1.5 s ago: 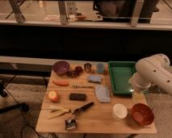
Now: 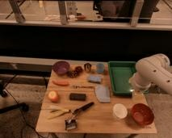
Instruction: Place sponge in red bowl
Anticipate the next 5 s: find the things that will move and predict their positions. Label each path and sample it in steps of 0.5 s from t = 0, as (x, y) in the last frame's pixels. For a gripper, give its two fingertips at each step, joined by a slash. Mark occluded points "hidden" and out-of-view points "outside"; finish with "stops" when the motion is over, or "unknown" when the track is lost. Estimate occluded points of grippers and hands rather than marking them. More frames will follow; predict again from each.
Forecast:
robot's right gripper: (135, 101)/(130, 81) (135, 101)/(130, 81) (135, 101)/(130, 81) (135, 101)/(130, 81) (132, 101)/(126, 82) (126, 102)/(120, 82) (121, 101)/(113, 83) (118, 100)/(109, 82) (116, 98)/(107, 81) (115, 96)/(105, 80) (113, 94)/(104, 78)

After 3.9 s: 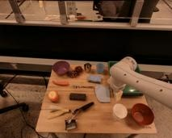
robot's right gripper: (117, 98)/(108, 81) (115, 97)/(106, 80) (114, 94)/(104, 79) (112, 92)/(103, 77) (111, 91)/(102, 76) (110, 90)/(101, 75) (109, 89)/(100, 75) (108, 89)/(99, 76) (108, 90)/(98, 77) (107, 89)/(97, 77) (98, 87)/(89, 75)

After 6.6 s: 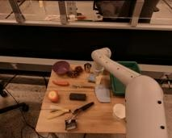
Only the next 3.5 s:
robot's right gripper: (97, 84)/(91, 71) (97, 84)/(92, 71) (96, 84)/(90, 71) (94, 83)/(89, 71) (95, 83)/(90, 71) (96, 83)/(92, 72) (95, 80)/(94, 75) (95, 78)/(95, 77)

